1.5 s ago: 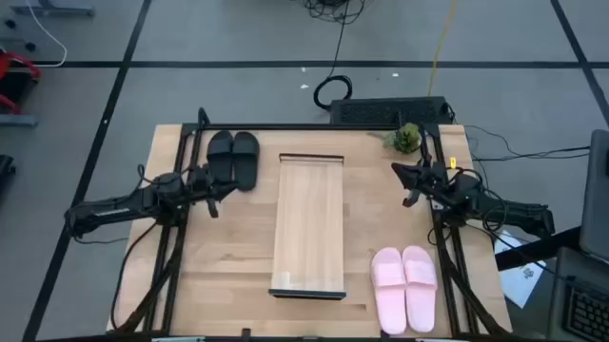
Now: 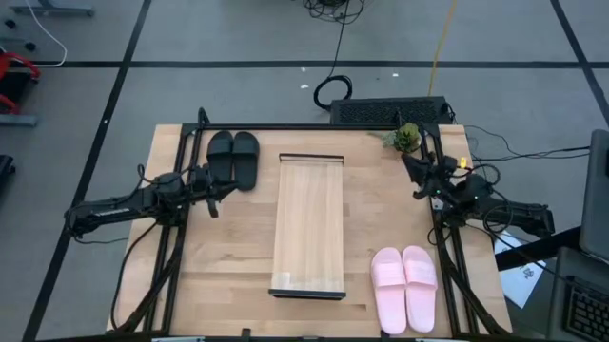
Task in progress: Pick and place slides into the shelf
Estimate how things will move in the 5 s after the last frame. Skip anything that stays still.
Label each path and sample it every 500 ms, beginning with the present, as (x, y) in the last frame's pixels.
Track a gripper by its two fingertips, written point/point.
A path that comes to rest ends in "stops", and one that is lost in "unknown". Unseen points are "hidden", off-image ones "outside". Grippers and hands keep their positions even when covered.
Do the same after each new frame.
robot's left gripper: (239, 184)/(240, 186) (222, 157)/(222, 159) (186, 130)/(186, 132) (180, 126)/(183, 128) (200, 153)/(203, 155) (210, 154)/(216, 158) (208, 153)/(217, 161) (213, 157)/(220, 166) (218, 161)/(224, 170) (216, 158)/(221, 168) (212, 162)/(215, 172)
robot's right gripper: (401, 155)/(401, 155) (425, 147)/(425, 147) (456, 143)/(456, 143) (393, 120)/(393, 120) (353, 112)/(353, 112) (354, 112)/(354, 112) (354, 112)/(354, 112) (354, 112)/(354, 112) (356, 105)/(356, 105) (350, 117)/(350, 117) (350, 117)/(350, 117)

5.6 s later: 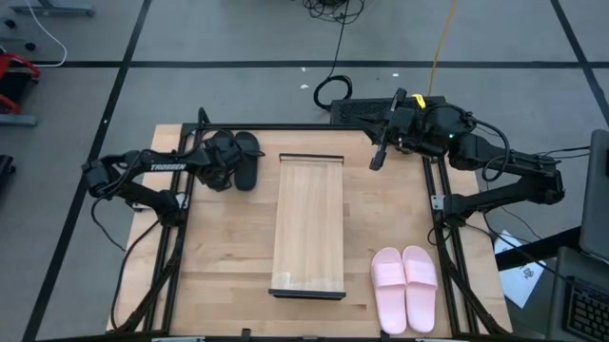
robot's left gripper: (215, 156)/(218, 166) (218, 150)/(222, 161) (218, 150)/(221, 160) (222, 155)/(222, 156) (221, 155)/(221, 155) (222, 157)/(222, 157) (221, 154)/(221, 155) (212, 155)/(215, 162) (218, 148)/(222, 156) (215, 147)/(219, 155) (225, 145)/(229, 154)
robot's right gripper: (350, 117)/(350, 117) (350, 117)/(350, 117) (350, 117)/(350, 117) (350, 117)/(350, 117) (350, 117)/(350, 117) (352, 111)/(352, 111) (350, 112)/(350, 112) (347, 113)/(347, 113) (339, 113)/(339, 113) (338, 111)/(338, 111) (335, 98)/(335, 98)

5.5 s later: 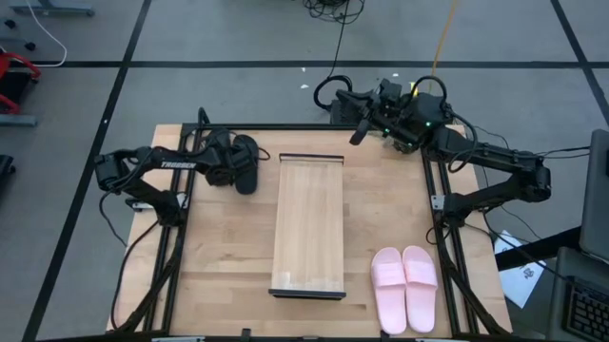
black slide sandal: (219, 157) (219, 157) (219, 157) (219, 157) (220, 156) (220, 143) (221, 128) (233, 123) (251, 124) (262, 112) (268, 92)
robot's left gripper: (214, 148)/(219, 156) (210, 144)/(215, 152) (210, 139)/(215, 147) (207, 141)/(211, 149) (213, 142)/(213, 143) (205, 136)/(205, 136) (207, 117)/(207, 117) (211, 103)/(211, 103) (241, 113)/(241, 113) (239, 106)/(239, 106) (250, 85)/(250, 85)
robot's right gripper: (337, 92)/(337, 92) (336, 94)/(336, 94) (336, 95)/(336, 95) (335, 95)/(335, 95) (335, 96)/(335, 96) (334, 98)/(334, 98) (332, 104)/(332, 104) (321, 121)/(321, 121) (314, 127)/(314, 127) (318, 131)/(319, 129) (305, 121)/(307, 115)

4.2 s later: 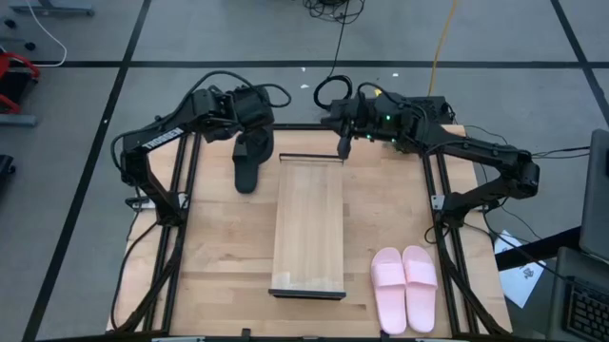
black slide sandal: (258, 124) (264, 104) (269, 87) (267, 84) (273, 82) (276, 78) (278, 79) stops
robot's left gripper: (242, 110)/(242, 110) (237, 100)/(237, 100) (249, 77)/(249, 77) (250, 79)/(250, 79) (254, 76)/(254, 76) (256, 71)/(256, 71) (259, 73)/(259, 73) (260, 74)/(260, 74) (265, 72)/(265, 72) (260, 70)/(260, 70) (261, 67)/(261, 67)
robot's right gripper: (320, 120)/(320, 120) (315, 131)/(316, 126) (297, 119)/(301, 113) (294, 114)/(298, 108) (299, 103)/(304, 99) (299, 102)/(304, 98) (292, 106)/(298, 102) stops

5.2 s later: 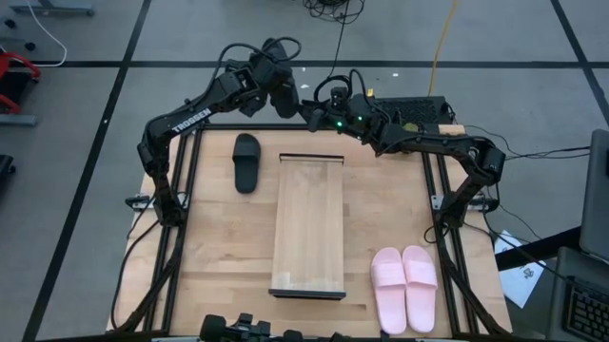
black slide sandal: (281, 79) (283, 80) (285, 79) (285, 78) (285, 76) (281, 72) (280, 68) (281, 69) (282, 70) (284, 66) (286, 61)
robot's left gripper: (261, 67)/(261, 67) (262, 68)/(262, 68) (268, 67)/(268, 67) (269, 68)/(269, 68) (275, 69)/(275, 70) (271, 67)/(274, 69) (261, 55)/(264, 56) (267, 61)/(270, 62) (274, 69)/(278, 71) (272, 69)/(287, 78) (269, 77)/(284, 88)
robot's right gripper: (294, 104)/(301, 101) (293, 104)/(300, 101) (294, 104)/(301, 101) (297, 102)/(300, 101) (297, 102)/(299, 101) (298, 100)/(300, 99) (298, 96)/(299, 95) (298, 99)/(300, 98) (299, 99)/(300, 98) (300, 96)/(302, 95) (304, 89)/(306, 88)

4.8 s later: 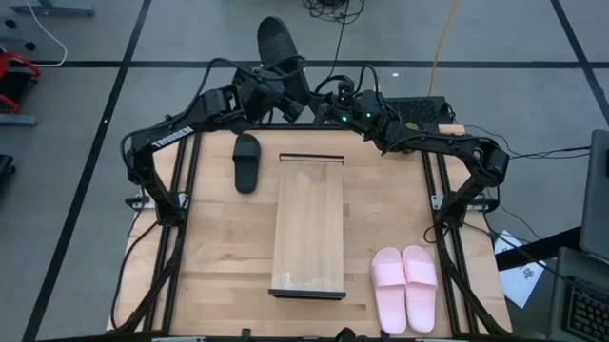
black slide sandal: (284, 64) (289, 57) (287, 80) (299, 113) (304, 186) (306, 231) (312, 240) (316, 255) (309, 263) (310, 269) (312, 272)
robot's left gripper: (275, 75)/(289, 87) (257, 84)/(272, 95) (221, 93)/(237, 104) (194, 83)/(213, 93) stops
robot's right gripper: (302, 92)/(304, 91) (306, 86)/(308, 85) (312, 100)/(313, 99) (327, 130)/(327, 129) (340, 194)/(340, 195) (337, 232)/(337, 232) (346, 234)/(346, 235) (347, 248)/(347, 248) (340, 257)/(340, 258) (339, 262)/(339, 262) (342, 267)/(343, 267)

